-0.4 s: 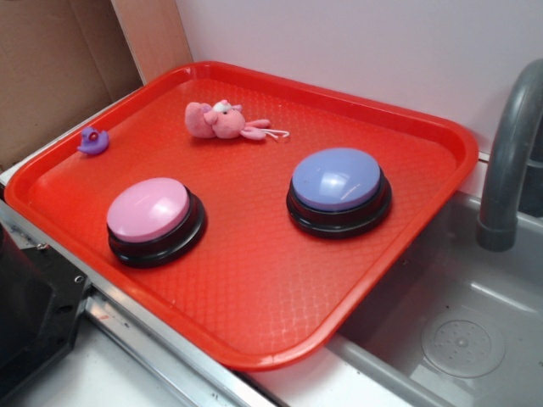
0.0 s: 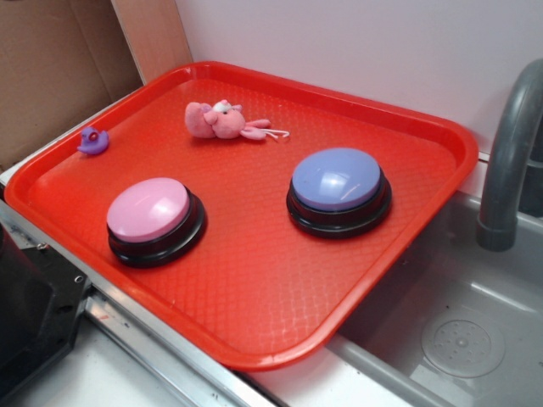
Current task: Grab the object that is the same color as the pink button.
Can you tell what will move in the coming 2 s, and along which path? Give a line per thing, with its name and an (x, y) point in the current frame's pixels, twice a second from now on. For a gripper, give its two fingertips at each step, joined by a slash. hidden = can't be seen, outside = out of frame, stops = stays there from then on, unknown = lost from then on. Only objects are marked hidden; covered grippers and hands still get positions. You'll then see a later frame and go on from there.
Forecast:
robot's right gripper: outside/(23, 2) (92, 6)/(112, 21) (166, 33)/(168, 57) (196, 65)/(194, 97) (221, 103)/(217, 133)

